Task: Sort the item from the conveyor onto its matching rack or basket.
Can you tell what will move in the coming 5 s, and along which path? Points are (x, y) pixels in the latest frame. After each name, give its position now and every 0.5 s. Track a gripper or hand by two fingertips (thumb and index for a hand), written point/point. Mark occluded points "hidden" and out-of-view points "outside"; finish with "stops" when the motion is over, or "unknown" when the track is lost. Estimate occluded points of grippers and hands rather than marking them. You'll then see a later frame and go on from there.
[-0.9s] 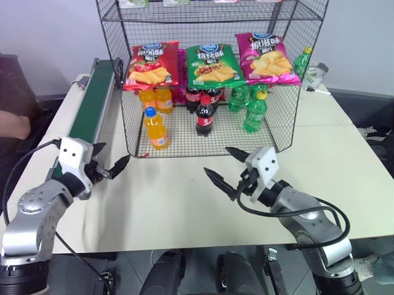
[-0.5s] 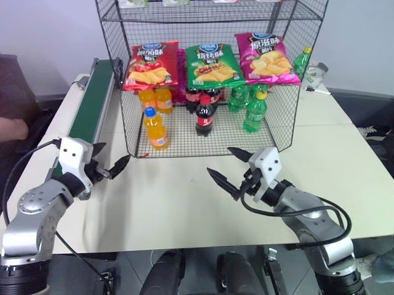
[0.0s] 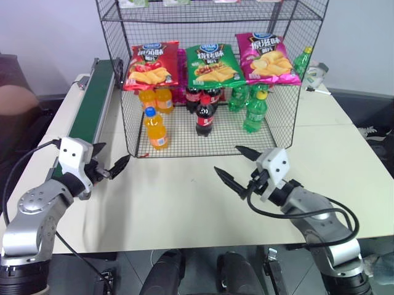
orange soda bottle with blue cap: (156, 129) (156, 129) (156, 129) (134, 114) (68, 60) (83, 55) (87, 61) (92, 67) (85, 80) (79, 94) (71, 110)
left gripper: (106, 143)/(130, 155) (106, 143)/(130, 155) (105, 142)/(129, 153) (100, 140)/(125, 149) (103, 140)/(128, 149) (101, 144)/(128, 151) (86, 142)/(116, 146) (70, 140)/(105, 141) (48, 140)/(85, 139) (40, 138)/(77, 136) (39, 137)/(76, 135)
right gripper: (214, 167)/(235, 146) (220, 165)/(242, 146) (221, 164)/(243, 145) (226, 157)/(247, 138) (239, 156)/(261, 138) (247, 155)/(270, 138) (243, 157)/(265, 141) (240, 159)/(260, 144) (216, 163)/(236, 145) (205, 173)/(224, 151) (204, 174)/(223, 152)
human hand: outside (25, 83)/(32, 71) (122, 103)/(135, 88) (118, 92)/(133, 79) (41, 28)/(65, 27) (58, 36)/(75, 37) (45, 52)/(59, 51) (32, 68)/(44, 65) outside outside outside

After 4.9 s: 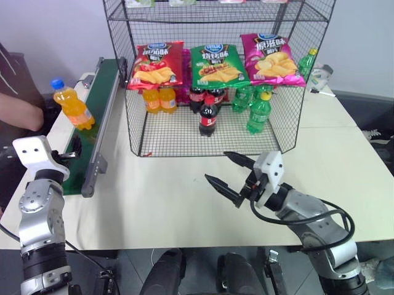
orange soda bottle with blue cap: (73, 106) (64, 126) (58, 141) (80, 136) (135, 123) (165, 127) (165, 129) stops
left gripper: (39, 138)/(76, 136) (40, 134)/(72, 131) (41, 132)/(68, 128) (69, 122)/(93, 121) (127, 111)/(149, 111) (156, 115)/(175, 116) (154, 117)/(177, 117) (147, 113)/(175, 115) (139, 111)/(163, 117) (126, 125)/(150, 134) (118, 140)/(140, 149)
right gripper: (204, 175)/(223, 152) (204, 173)/(222, 151) (203, 172)/(221, 150) (202, 171)/(221, 149) (204, 171)/(223, 149) (208, 172)/(228, 151) (210, 172)/(230, 152) (209, 172)/(230, 151) (211, 170)/(232, 149) (226, 167)/(247, 147) (244, 164)/(265, 146)

